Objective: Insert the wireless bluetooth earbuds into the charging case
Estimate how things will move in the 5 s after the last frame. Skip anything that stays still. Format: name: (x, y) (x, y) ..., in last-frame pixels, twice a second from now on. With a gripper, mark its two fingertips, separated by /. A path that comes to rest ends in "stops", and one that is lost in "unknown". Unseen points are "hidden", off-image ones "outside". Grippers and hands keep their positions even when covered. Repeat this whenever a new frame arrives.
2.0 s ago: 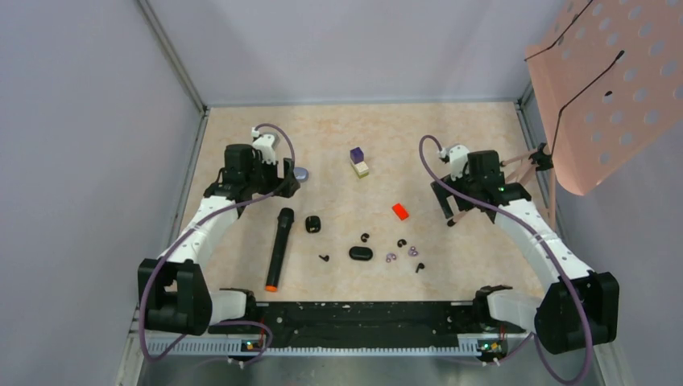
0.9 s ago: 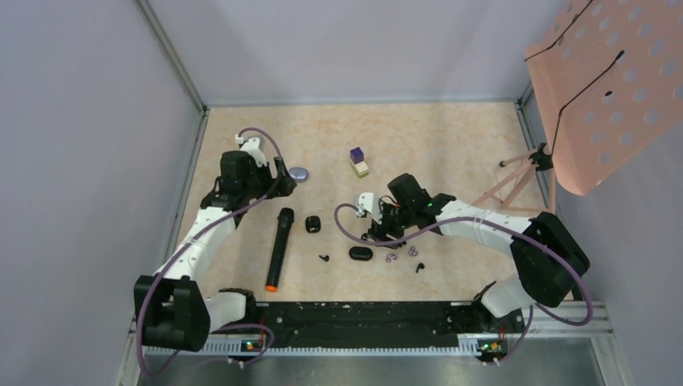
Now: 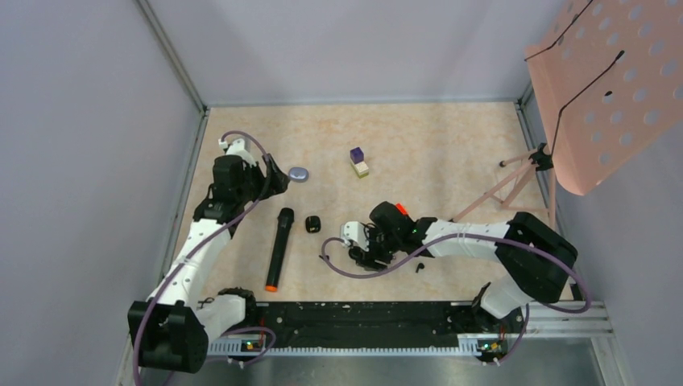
black oval charging case: (361, 254) (361, 231) (359, 212) (357, 197) (353, 194) (352, 187) (356, 173) (355, 171) (355, 171) (350, 170) (349, 169)
robot's left gripper: (264, 186)/(288, 178) (272, 186)/(295, 182) (320, 175)/(326, 205) (346, 186)/(342, 205) (354, 192)/(353, 197) (350, 179)/(350, 187) (354, 166)/(356, 173) (355, 170)/(356, 177) (352, 169)/(356, 187) (351, 169)/(352, 179) (351, 171)/(352, 178)
robot's right gripper: (365, 268)/(366, 248) (364, 254)/(366, 244) (366, 204)/(365, 193) (364, 205)/(361, 193) (356, 204)/(352, 193) (366, 183)/(367, 164) (368, 178)/(369, 160) (359, 175)/(360, 168) stops

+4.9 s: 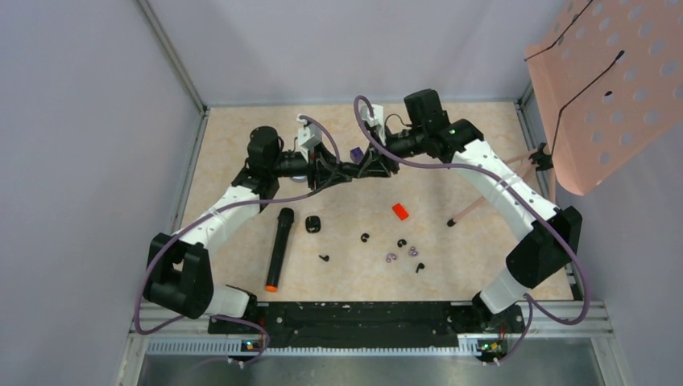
black oval charging case: (349, 170) (350, 169) (341, 168) (330, 168) (321, 167) (317, 167) (313, 167) (314, 168) (322, 171) (330, 175) (338, 178)
black clip earbud: (401, 243) (401, 243) (401, 243) (401, 243) (401, 243) (401, 243) (401, 243) (397, 235) (383, 211) (370, 187) (358, 172)
robot's left gripper: (351, 171)/(352, 177) (350, 171)/(351, 178) (350, 173)/(351, 180) (335, 175)/(337, 180) (318, 173)/(321, 177) (312, 173)/(316, 176) (311, 173)/(315, 176) (311, 174)/(315, 176) (311, 175)/(315, 177) (318, 183)/(321, 187) (338, 181)/(339, 187)
robot's right gripper: (358, 174)/(358, 167) (358, 171)/(359, 165) (360, 160)/(362, 153) (386, 176)/(389, 169) (400, 219)/(400, 214) (396, 230)/(395, 224) (401, 238)/(399, 231) (400, 241)/(398, 235) (403, 247)/(403, 246) (382, 196)/(382, 195) (354, 176)/(354, 175)

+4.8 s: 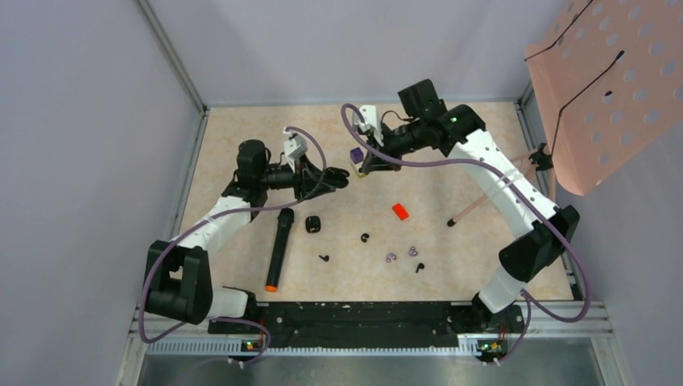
black oval charging case: (336, 177) (342, 179) (346, 179) (347, 177) (347, 175) (347, 174) (332, 170) (313, 166) (304, 165) (294, 164) (291, 163)
robot's left gripper: (334, 182)/(336, 187) (342, 182)/(343, 188) (344, 181)/(344, 187) (345, 179)/(346, 185) (346, 176)/(347, 182) (346, 175)/(347, 181) (340, 174)/(341, 179) (313, 174)/(316, 178) (297, 170)/(302, 172) (292, 171)/(298, 172) (292, 171)/(297, 173)
robot's right gripper: (362, 170)/(362, 169) (348, 175)/(348, 174) (342, 173)/(342, 172) (339, 171)/(339, 171) (339, 171)/(339, 171) (337, 171)/(337, 162) (375, 160)/(378, 149) (376, 208)/(375, 201) (359, 221)/(361, 215) (361, 229)/(365, 224) (361, 232)/(365, 227)

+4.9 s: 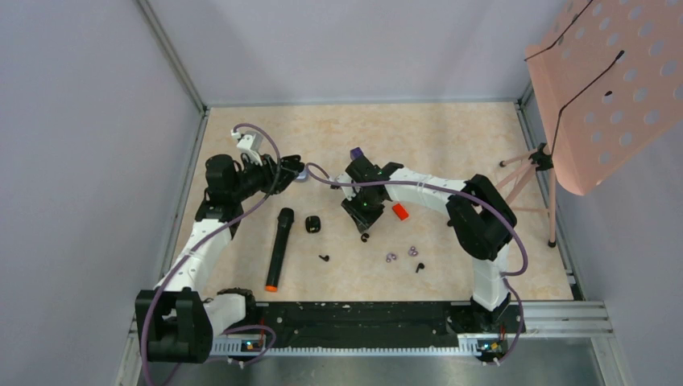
black oval charging case: (291, 163) (291, 163) (291, 164) (290, 165) (289, 165) (289, 165) (286, 164) (286, 165) (297, 168) (318, 172) (338, 176)
black clip earbud: (365, 237) (365, 237) (369, 236) (374, 234) (375, 233) (374, 232) (374, 233) (375, 229) (373, 208) (367, 178) (351, 171)
robot's left gripper: (292, 171)/(297, 173) (291, 171)/(297, 172) (291, 172)/(296, 173) (290, 173)/(296, 174) (290, 174)/(296, 174) (290, 173)/(296, 174) (287, 171)/(292, 172) (287, 173)/(292, 173) (287, 174)/(293, 175) (312, 179)/(315, 182) (338, 181)/(340, 187)
robot's right gripper: (361, 231)/(365, 226) (363, 234)/(365, 231) (365, 232)/(365, 232) (371, 231)/(371, 230) (375, 231)/(373, 225) (374, 232)/(375, 230) (373, 235)/(374, 233) (373, 233)/(375, 229) (379, 222)/(379, 221) (378, 184)/(378, 183) (348, 174)/(348, 173)

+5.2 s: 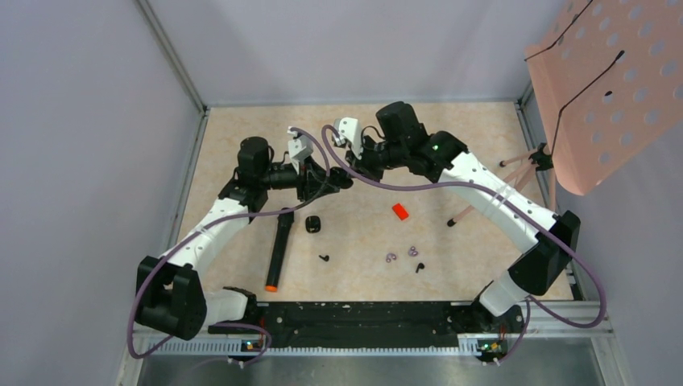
black oval charging case: (340, 178) (341, 179) (341, 179) (341, 179) (342, 179) (342, 176) (343, 176) (348, 190) (346, 191) (346, 192) hidden
robot's left gripper: (339, 182)/(340, 188) (339, 182)/(341, 188) (340, 182)/(341, 188) (341, 182)/(342, 188) (340, 182)/(342, 189) (341, 182)/(342, 189) (342, 171)/(345, 175) (348, 193)/(352, 194) (338, 196)/(349, 196) (292, 163)/(307, 162) (252, 178)/(269, 172)
robot's right gripper: (347, 174)/(347, 173) (348, 175)/(348, 174) (352, 178)/(352, 178) (351, 180)/(351, 179) (360, 186)/(363, 169) (347, 196)/(352, 167) (362, 193)/(371, 163) (386, 197)/(400, 172) (388, 195)/(403, 171) (372, 200)/(380, 178) (327, 219)/(327, 195)

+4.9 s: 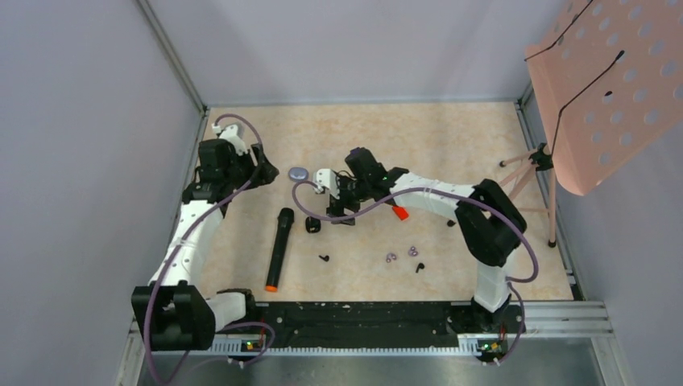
small black square charging case: (313, 224) (313, 224) (313, 224) (313, 226) (315, 225) (330, 180) (344, 140) (343, 140) (350, 143) (353, 153) (355, 156)
robot's left gripper: (259, 176)/(277, 171) (248, 190)/(263, 181) (247, 189)/(262, 180) (248, 186)/(262, 177) (250, 185)/(263, 176) (278, 168)/(290, 164) (332, 135)/(339, 142) (347, 134)/(349, 137) (349, 143)/(349, 146) (351, 150)/(352, 155) (354, 154)/(354, 160)
robot's right gripper: (332, 221)/(333, 196) (322, 217)/(318, 195) (316, 234)/(308, 215) (318, 239)/(310, 221) (317, 235)/(313, 225) (332, 200)/(333, 187) (346, 146)/(351, 131) (347, 144)/(352, 129) (361, 143)/(367, 122) (360, 163)/(362, 150) (358, 160)/(358, 157)

